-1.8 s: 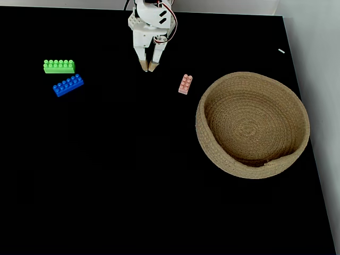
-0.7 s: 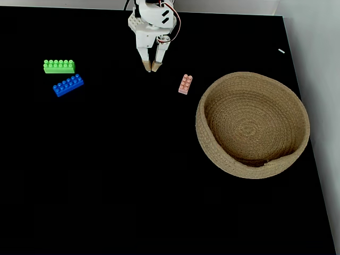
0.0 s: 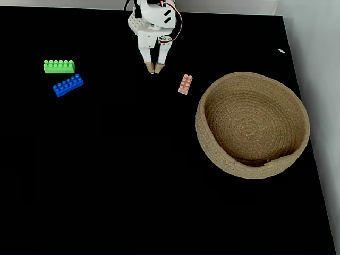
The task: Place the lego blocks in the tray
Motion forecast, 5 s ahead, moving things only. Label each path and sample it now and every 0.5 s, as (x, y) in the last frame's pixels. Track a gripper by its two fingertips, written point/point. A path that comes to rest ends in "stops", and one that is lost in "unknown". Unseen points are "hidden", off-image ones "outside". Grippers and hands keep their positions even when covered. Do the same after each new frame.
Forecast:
pink lego block: (185, 84) (185, 84) (185, 84) (185, 84) (185, 84) (180, 83) (184, 84) (212, 90) (220, 105) (229, 121) (234, 130)
white robot gripper: (152, 73)/(156, 73) (159, 79)/(180, 81) (165, 80)/(189, 87) (169, 79)/(191, 87) (172, 78)/(192, 88) (173, 80)/(187, 88) (179, 82)/(191, 88) (194, 88)/(210, 89) (148, 87)/(166, 95) (103, 85)/(122, 100) (67, 78)/(84, 99)

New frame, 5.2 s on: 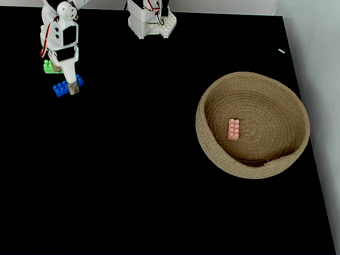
blue lego block: (68, 85) (68, 85) (68, 85) (65, 86) (105, 100) (182, 117) (228, 131) (250, 150) (253, 154) stops
green lego block: (59, 66) (59, 66) (59, 66) (59, 66) (59, 66) (59, 66) (59, 66) (59, 66) (59, 66) (59, 66) (65, 71)
white robot gripper: (58, 72)/(74, 94) (63, 76)/(80, 96) (63, 78)/(79, 97) (59, 82)/(68, 94) (99, 97)/(110, 107) (174, 113)/(196, 114) (214, 113)/(251, 104) (120, 97)/(146, 108) (58, 63)/(68, 84) (50, 55)/(57, 77) (60, 64)/(68, 85)

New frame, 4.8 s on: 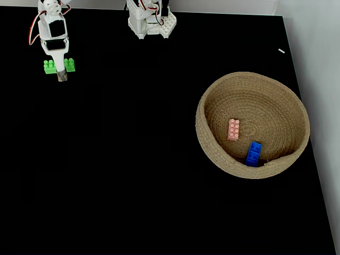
green lego block: (59, 66) (73, 79) (86, 92) (125, 106) (203, 119) (249, 127) stops
white robot gripper: (54, 59)/(62, 81) (68, 72)/(78, 91) (83, 86)/(93, 101) (121, 95)/(138, 103) (195, 99)/(225, 94) (224, 104)/(261, 96) (149, 92)/(152, 91) (140, 80)/(143, 80) (141, 75)/(145, 75) (142, 70)/(146, 71) (142, 70)/(146, 71)

